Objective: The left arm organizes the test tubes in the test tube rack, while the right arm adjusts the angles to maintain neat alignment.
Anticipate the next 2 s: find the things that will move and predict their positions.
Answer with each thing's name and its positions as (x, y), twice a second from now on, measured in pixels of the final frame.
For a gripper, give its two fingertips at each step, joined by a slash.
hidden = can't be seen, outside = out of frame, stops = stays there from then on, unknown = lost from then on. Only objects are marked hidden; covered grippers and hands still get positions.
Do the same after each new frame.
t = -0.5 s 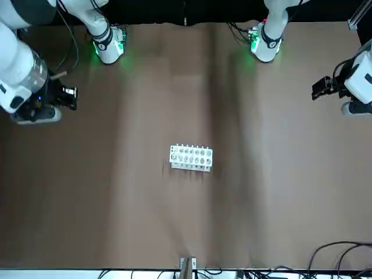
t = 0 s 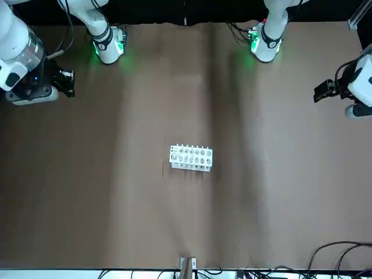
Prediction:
left gripper: (74, 96)/(70, 97) (75, 95)/(74, 97) (69, 97)/(67, 98) (62, 98)/(60, 100) (57, 99)/(55, 101)
right gripper: (314, 101)/(316, 103) (314, 101)/(315, 103) (317, 97)/(318, 100) (320, 93)/(322, 96) (323, 91)/(324, 94)

